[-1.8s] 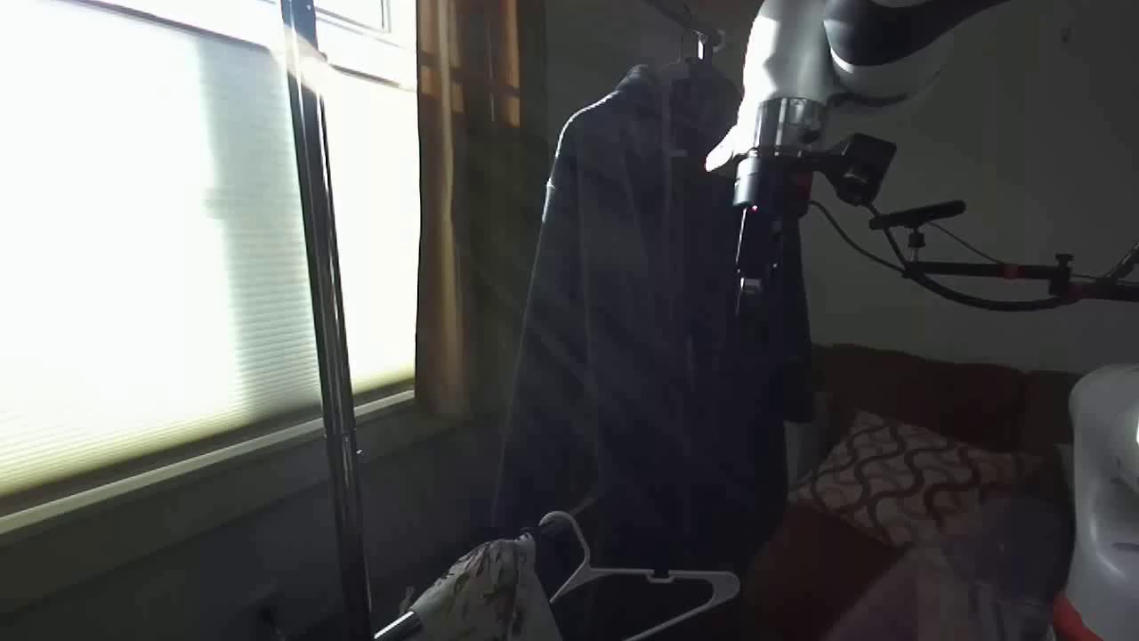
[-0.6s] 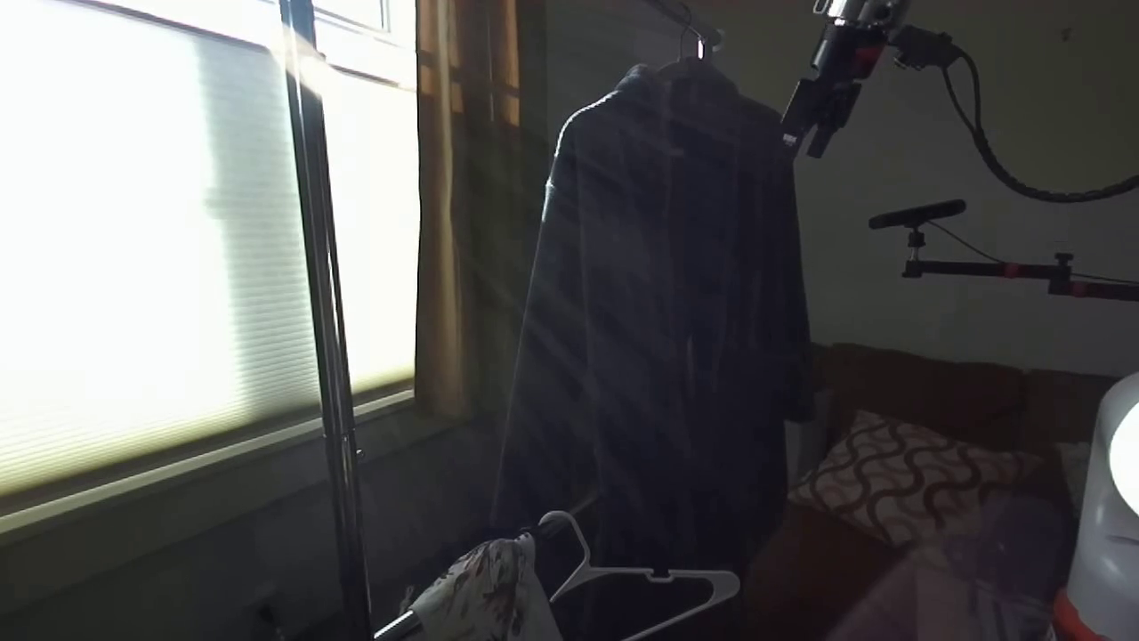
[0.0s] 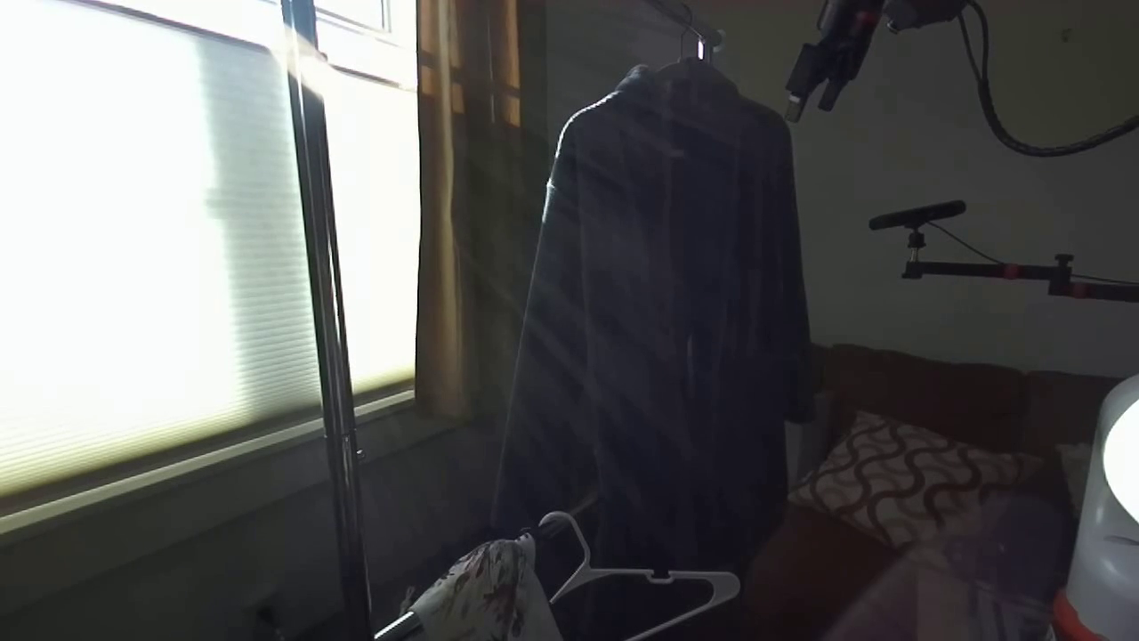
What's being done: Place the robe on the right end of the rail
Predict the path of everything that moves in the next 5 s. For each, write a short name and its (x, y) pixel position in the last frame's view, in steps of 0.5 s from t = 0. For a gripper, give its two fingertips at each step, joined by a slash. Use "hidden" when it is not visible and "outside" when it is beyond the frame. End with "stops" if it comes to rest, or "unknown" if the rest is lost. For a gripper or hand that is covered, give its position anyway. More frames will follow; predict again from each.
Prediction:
gripper: (828, 107)/(797, 118) (863, 64)/(850, 71) (829, 75)/(836, 74) (825, 78)/(833, 79) (791, 89)/(814, 93) (759, 89)/(781, 90) (745, 106)/(758, 104) (760, 105)/(782, 92) (766, 81)/(771, 72) (752, 101)/(760, 93) (742, 126)/(754, 117)

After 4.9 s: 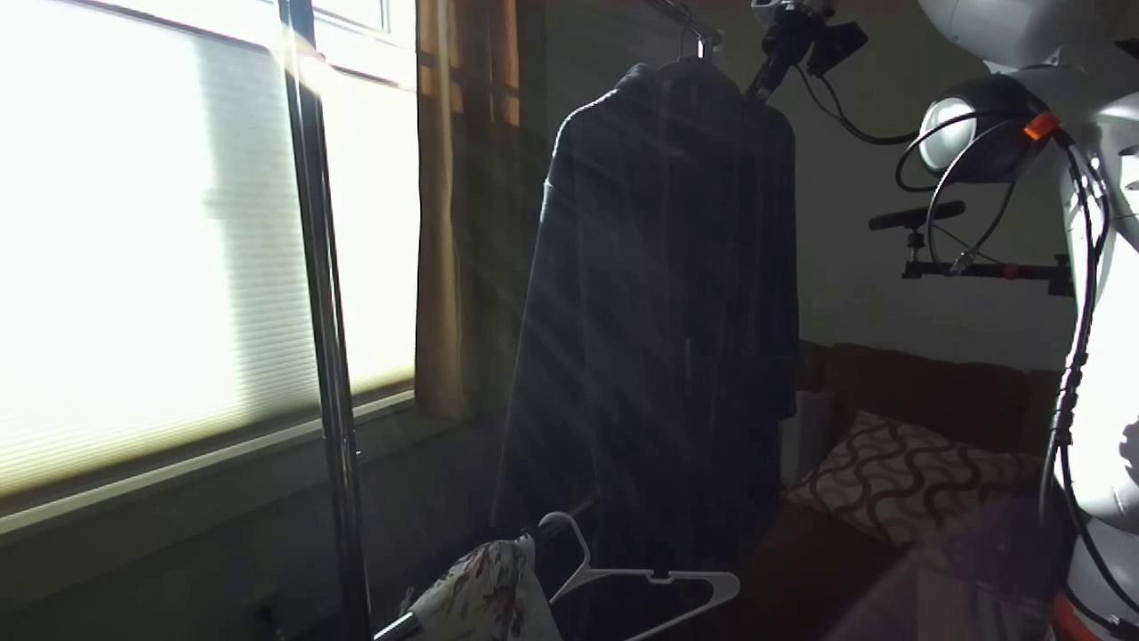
dark blue robe with hanger: (657, 328) (675, 320) (693, 313) (716, 304) (807, 303) (846, 333) (854, 354) (857, 366) (853, 369) (833, 341) (836, 312)
gripper: (743, 125)/(755, 116) (737, 116)/(741, 113) (734, 108)/(736, 107) (768, 59)/(769, 57) (846, 24)/(847, 22) (874, 62)/(874, 60) (890, 110)/(889, 108) (890, 126)/(888, 125) (873, 131)/(872, 130) (850, 90)/(850, 89) (864, 62)/(864, 60)

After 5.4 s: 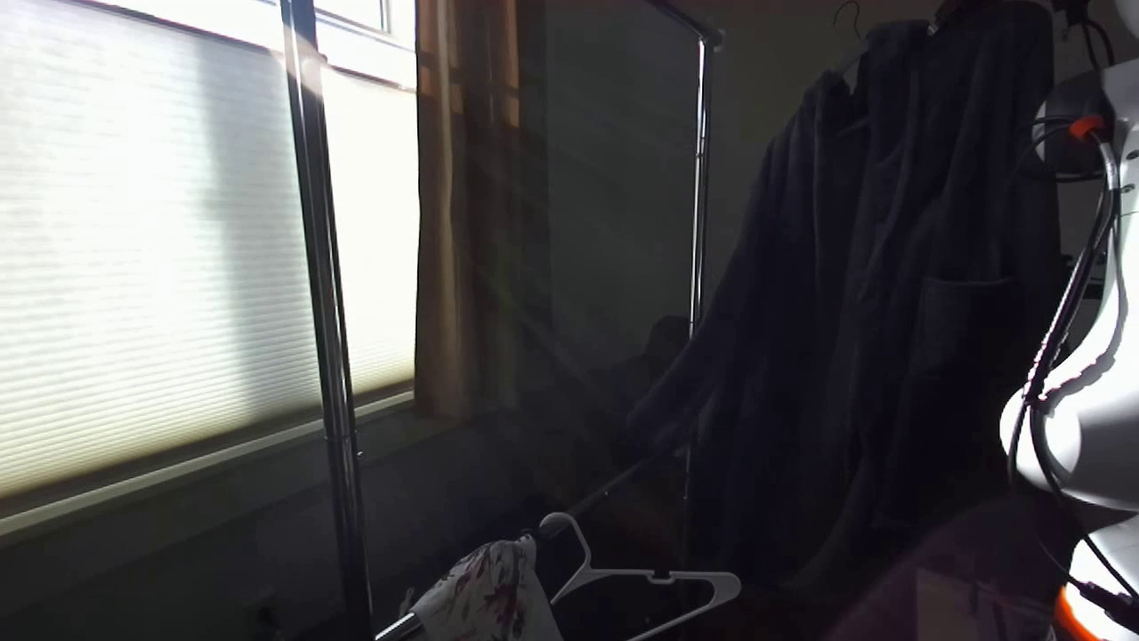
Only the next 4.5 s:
dark blue robe with hanger: (872, 301) (930, 261) (904, 267) (866, 289) (851, 299) (832, 298) (791, 306) (755, 316) (721, 326) (687, 336)
gripper: (919, 51)/(918, 49) (949, 22)/(947, 21) (902, 33)/(901, 32) (887, 29)/(888, 28) (875, 33)/(875, 31) (846, 47)/(845, 46) (802, 65)/(801, 64) (785, 72)/(785, 71) (798, 74)/(796, 67) (862, 53)/(880, 32)

